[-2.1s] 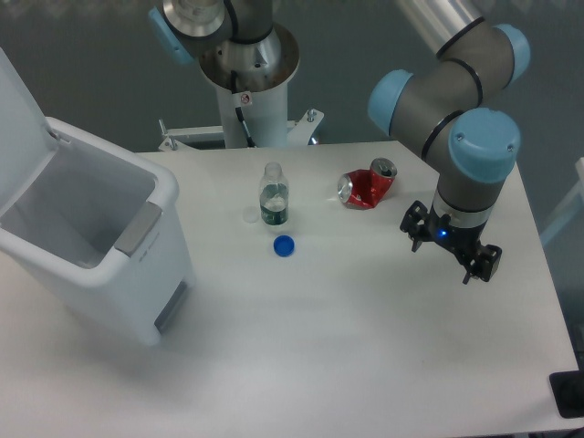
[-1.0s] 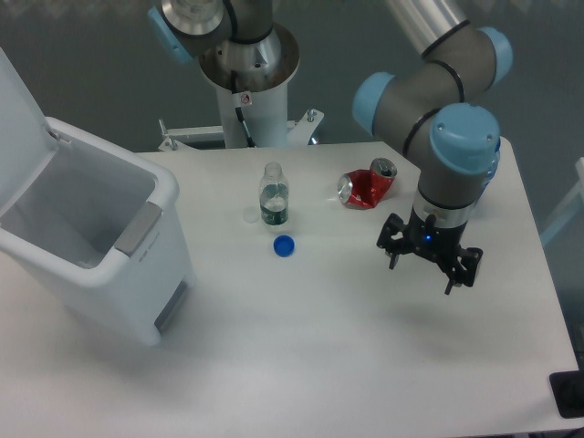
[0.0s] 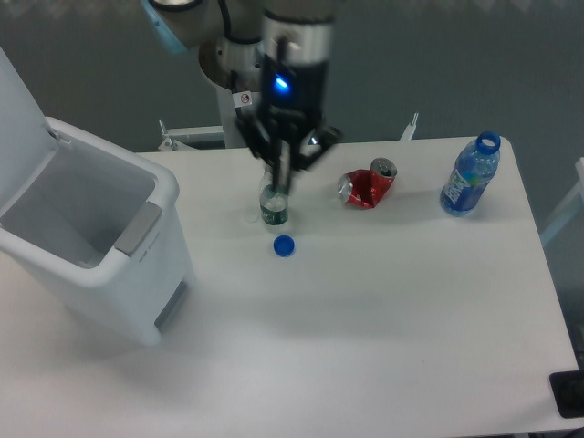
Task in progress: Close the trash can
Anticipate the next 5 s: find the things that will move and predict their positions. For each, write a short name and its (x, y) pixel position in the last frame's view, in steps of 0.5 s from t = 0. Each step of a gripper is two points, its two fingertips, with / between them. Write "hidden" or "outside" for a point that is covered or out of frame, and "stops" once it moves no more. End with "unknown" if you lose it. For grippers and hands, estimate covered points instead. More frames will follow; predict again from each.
white trash can lid: (5, 133) (5, 133) (5, 133) (5, 133) (5, 133) (5, 133) (5, 133) (5, 133) (6, 135) (9, 139) (14, 145)
gripper: (287, 187)/(287, 187) (155, 109)/(155, 109) (66, 58)/(66, 58) (17, 30)/(17, 30) outside outside outside outside outside (4, 75)/(4, 75) (17, 87)/(17, 87)

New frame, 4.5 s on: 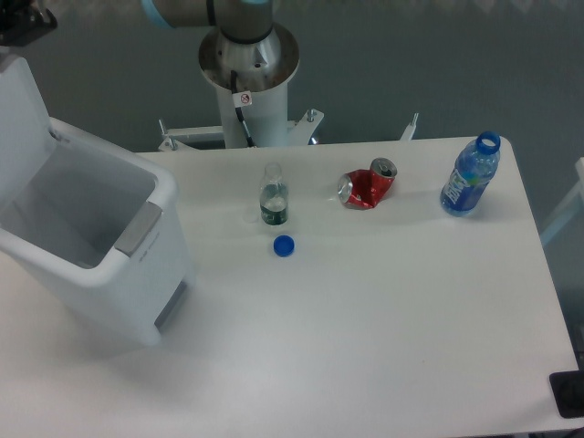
white trash can lid: (9, 139) (14, 145) (20, 152) (28, 159) (38, 167) (47, 174) (55, 182) (61, 189) (65, 193) stops
gripper: (4, 75)/(4, 75) (17, 87)/(17, 87) (41, 105)/(41, 105) (62, 128)/(62, 128) (74, 146)/(74, 146) (93, 162)/(93, 162) (103, 181)/(103, 181) (114, 196)/(114, 196) (120, 212)/(120, 212) (130, 222)/(130, 222) (132, 224)/(132, 224)

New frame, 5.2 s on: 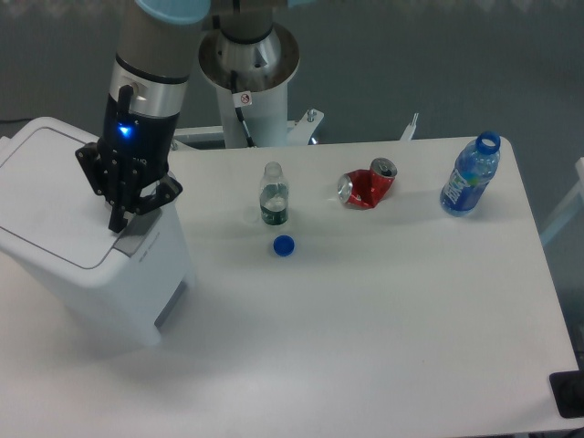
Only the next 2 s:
gripper: (133, 226)/(133, 226) (135, 228)/(135, 228) (209, 231)/(154, 211) (378, 262)/(314, 249) (456, 277)/(403, 257)

